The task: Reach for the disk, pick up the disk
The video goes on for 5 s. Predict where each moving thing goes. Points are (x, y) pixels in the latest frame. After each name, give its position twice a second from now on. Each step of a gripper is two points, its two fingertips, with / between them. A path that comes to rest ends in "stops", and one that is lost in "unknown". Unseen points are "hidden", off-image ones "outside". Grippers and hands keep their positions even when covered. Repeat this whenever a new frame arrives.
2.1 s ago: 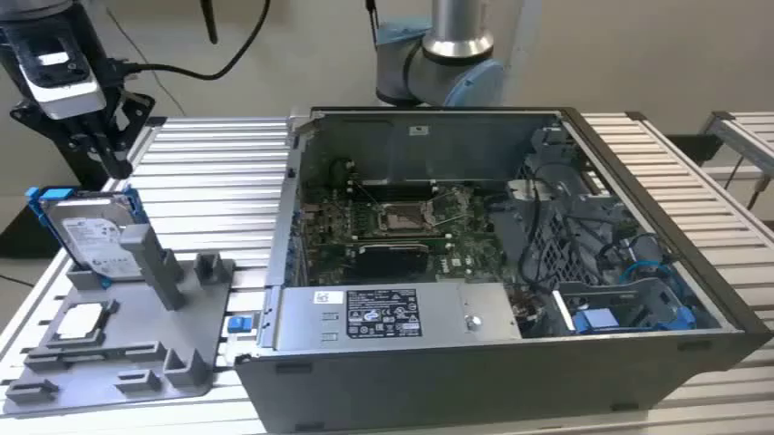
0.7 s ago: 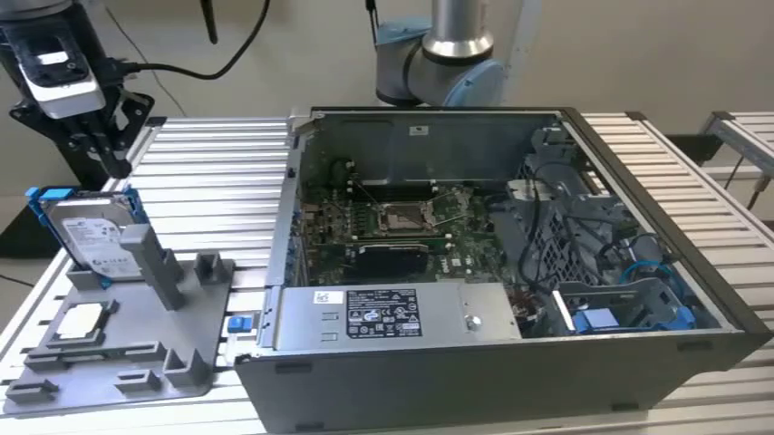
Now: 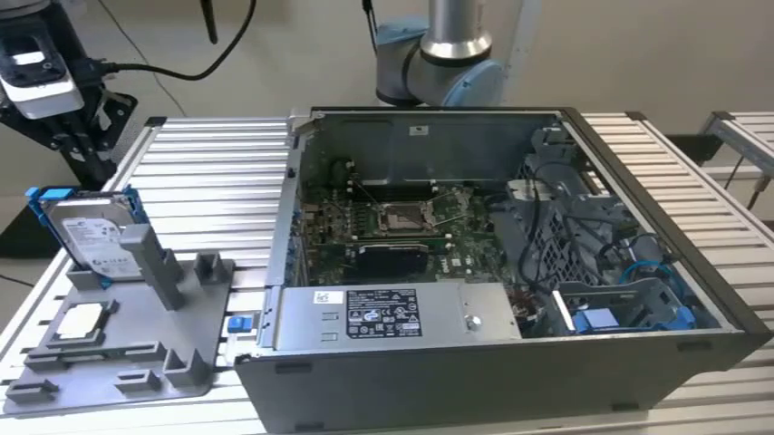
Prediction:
gripper: (108, 175)/(108, 175) (90, 176)/(90, 176) (73, 177)/(73, 177) (61, 177)/(61, 177) (51, 178)/(51, 178) (43, 178)/(43, 178) stops

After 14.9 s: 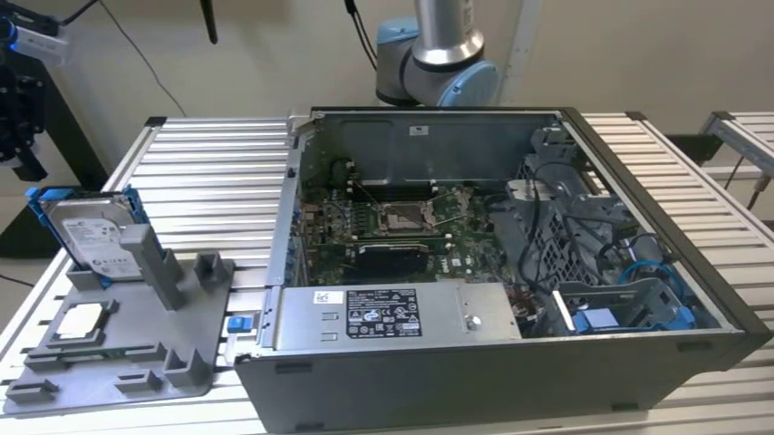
gripper: (35, 179)/(35, 179) (40, 180)/(40, 180) (40, 180)/(40, 180) (56, 149)/(7, 197) (56, 149)/(7, 197) (59, 152)/(10, 200) (64, 158)/(16, 206) (68, 164)/(22, 211) (72, 170)/(28, 217) (76, 175)/(33, 223) (79, 180)/(37, 228)

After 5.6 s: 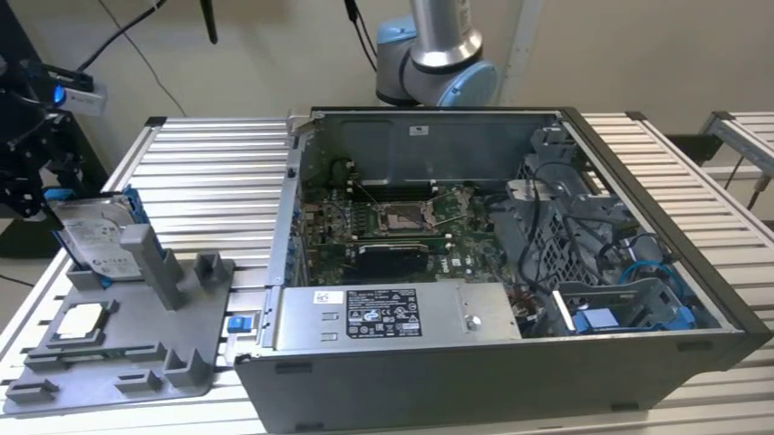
gripper: (83, 186)/(43, 234) (87, 192)/(48, 240) (91, 197)/(53, 245) (94, 202)/(58, 250) (96, 201)/(61, 250) (97, 201)/(62, 250) stops

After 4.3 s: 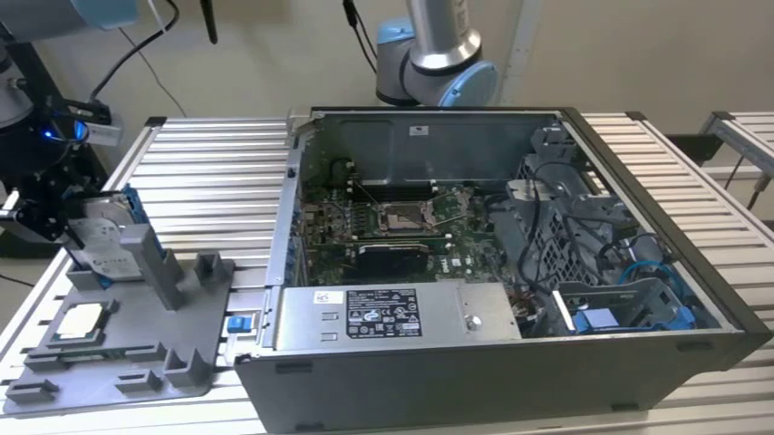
gripper: (100, 205)/(66, 254) (100, 205)/(66, 254) (100, 205)/(66, 254) (89, 235)/(89, 235) stops

